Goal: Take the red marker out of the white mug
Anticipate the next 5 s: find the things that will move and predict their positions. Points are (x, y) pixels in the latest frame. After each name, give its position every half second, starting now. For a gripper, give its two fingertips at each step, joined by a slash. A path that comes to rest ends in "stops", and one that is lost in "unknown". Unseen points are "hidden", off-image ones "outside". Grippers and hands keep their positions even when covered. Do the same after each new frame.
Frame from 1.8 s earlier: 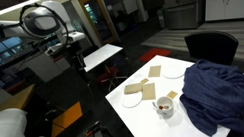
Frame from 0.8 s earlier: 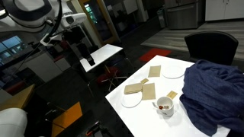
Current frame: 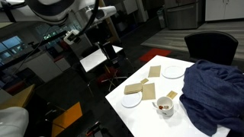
gripper: (118, 67)/(112, 62) (132, 68)/(124, 63) (140, 78)/(129, 72) (146, 88)/(133, 81) (149, 94)/(136, 87) (151, 94)/(138, 87) (158, 99)/(145, 92) (162, 104)/(152, 98) (167, 106)/(157, 102) (167, 108)/(158, 104) (166, 110)/(159, 106)

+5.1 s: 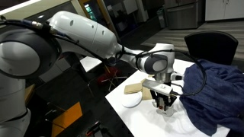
red marker: (164, 107) (164, 106) (162, 102) (158, 94) (160, 93) (161, 93) (159, 98) (155, 105) (153, 111) (154, 118) (158, 131)
gripper: (166, 110)/(159, 107) (163, 109)/(160, 108) (161, 104)/(158, 103) (154, 93)/(151, 92) (151, 90)/(149, 89) (149, 92)/(148, 91) (151, 93)/(150, 92) (144, 104)/(143, 102) (140, 110)/(140, 108) (140, 116)/(141, 114) (145, 128)/(146, 126)

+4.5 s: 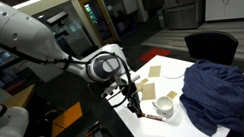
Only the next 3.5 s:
red marker: (153, 117) (158, 130) (165, 135) (169, 135) stops
gripper: (140, 116)/(141, 113) (145, 127)/(145, 125) (152, 135)/(152, 134) (158, 135)/(158, 134) (159, 135)/(159, 127) (158, 128)/(158, 118) (149, 116)/(150, 105) (140, 101)/(139, 93)

